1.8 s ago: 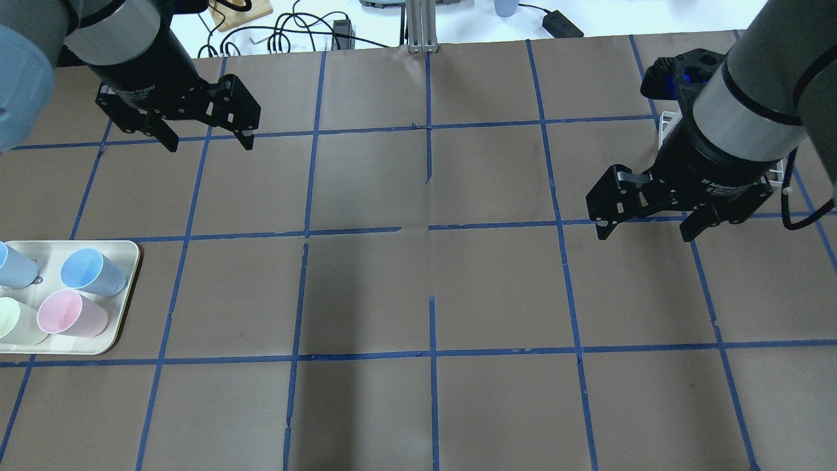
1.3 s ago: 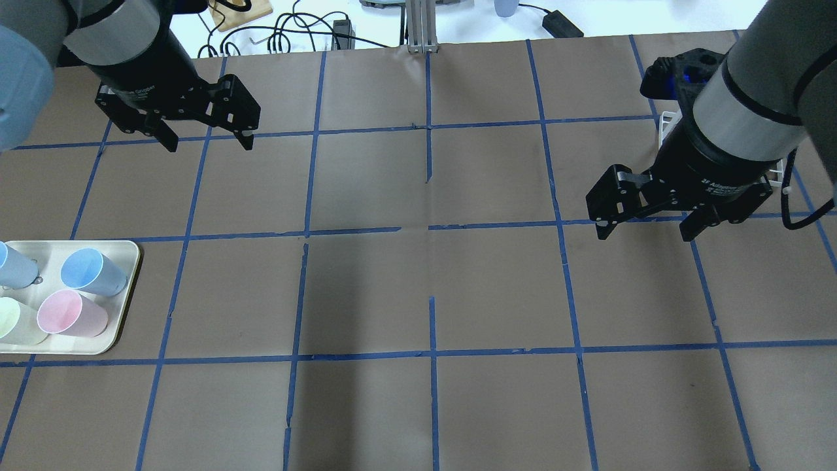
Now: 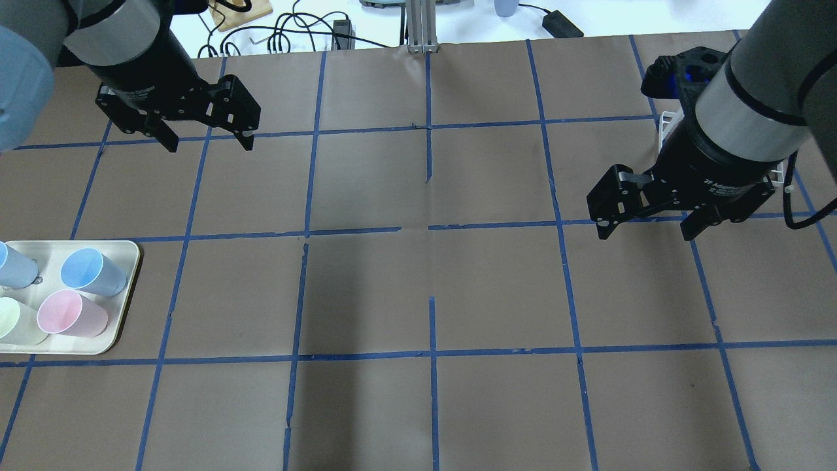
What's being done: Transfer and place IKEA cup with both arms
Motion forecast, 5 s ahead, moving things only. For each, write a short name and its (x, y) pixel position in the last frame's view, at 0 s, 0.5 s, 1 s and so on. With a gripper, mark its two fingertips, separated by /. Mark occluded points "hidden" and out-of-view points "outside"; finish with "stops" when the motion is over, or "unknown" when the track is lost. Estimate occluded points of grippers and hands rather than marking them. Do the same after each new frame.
robot's right gripper: (604, 232)/(681, 233) (604, 233)/(681, 234) (605, 233)/(682, 235) (619, 228)/(692, 222) (676, 187)/(739, 170) (706, 160)/(758, 133) (712, 149)/(755, 121) (711, 142)/(749, 111) (710, 139)/(745, 105) (716, 145)/(749, 111) (713, 148)/(745, 116)

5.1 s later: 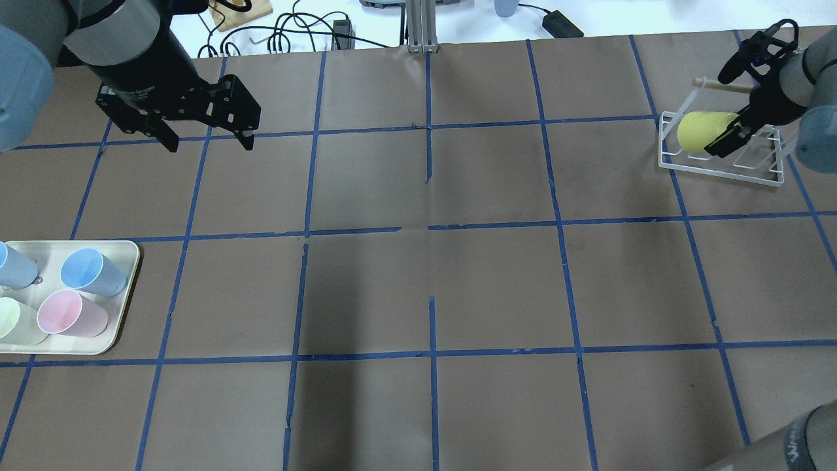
yellow plastic cup: (708, 131) (707, 131) (707, 130) (715, 124) (723, 118) (738, 121) (751, 122) (680, 137) (599, 142) (527, 138) (473, 141)
robot's left gripper: (179, 146)/(248, 144) (179, 145)/(248, 143) (179, 146)/(248, 143) (179, 145)/(248, 143) (179, 145)/(248, 143) (180, 146)/(249, 143) (175, 146)/(244, 142) (174, 146)/(243, 142) (174, 145)/(243, 142) (187, 147)/(253, 141) (220, 150)/(266, 132)
robot's right gripper: (712, 149)/(744, 117) (713, 148)/(742, 119) (715, 145)/(739, 121) (724, 134)/(747, 110) (732, 129)/(756, 105) (750, 134)/(775, 109) (765, 134)/(791, 107) (707, 146)/(728, 119) (594, 170)/(609, 148) (529, 150)/(540, 139) (491, 161)/(500, 154)

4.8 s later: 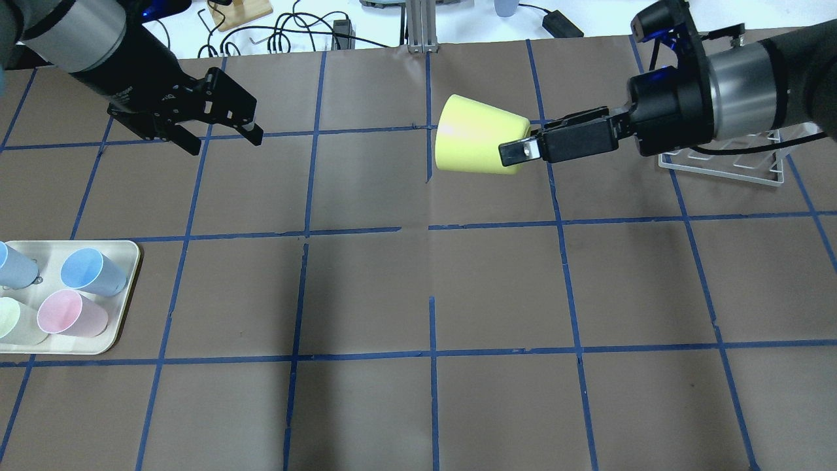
yellow plastic cup: (480, 136) (461, 150) (450, 156) (445, 156) (442, 156) (438, 158) (435, 159) (430, 164) (425, 168) (373, 181) (264, 194)
robot's left gripper: (203, 149)/(259, 139) (276, 148)/(303, 113) (366, 161)/(382, 116) (396, 165)/(415, 121) (412, 163)/(430, 126) (427, 160)/(435, 144) (427, 155)/(432, 146) (428, 147)/(428, 145) (426, 144)/(427, 143) (390, 162)/(391, 161) (277, 177)/(278, 177)
robot's right gripper: (500, 156)/(509, 148) (476, 171)/(485, 165) (469, 171)/(477, 168) (461, 171)/(469, 169) (462, 171)/(469, 170) (458, 173)/(465, 172) (456, 169)/(464, 171) (461, 162)/(473, 170) (468, 153)/(481, 164) (499, 134)/(515, 156) (528, 159)/(561, 188)

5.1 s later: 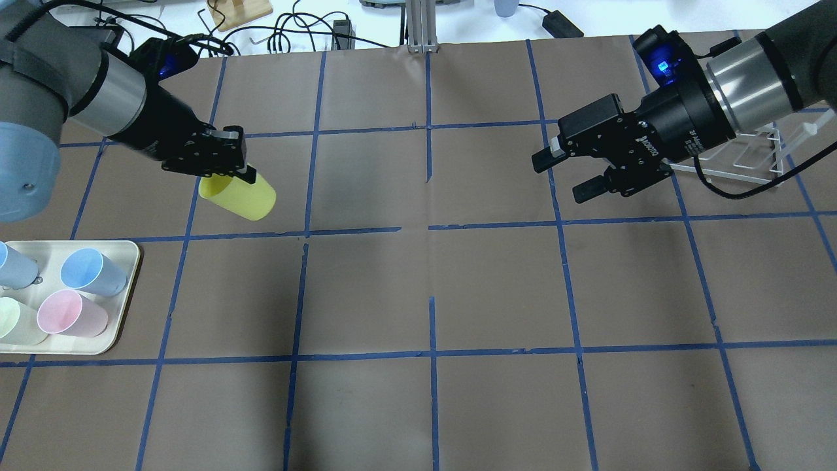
yellow plastic cup: (238, 192) (114, 196) (34, 212) (27, 239) (30, 263) (40, 269) stops
robot's left gripper: (251, 177)/(252, 177) (123, 190)/(124, 191) (43, 211)/(45, 212) (34, 238)/(35, 238) (38, 255)/(41, 256) (22, 252)/(48, 257) (12, 229)/(46, 232) (61, 185)/(104, 183) (152, 171)/(200, 164) (182, 183)/(248, 174) (191, 183)/(260, 175)
robot's right gripper: (537, 168)/(575, 197) (571, 204)/(634, 224) (585, 225)/(660, 233) (594, 225)/(669, 230) (594, 217)/(669, 222) stops

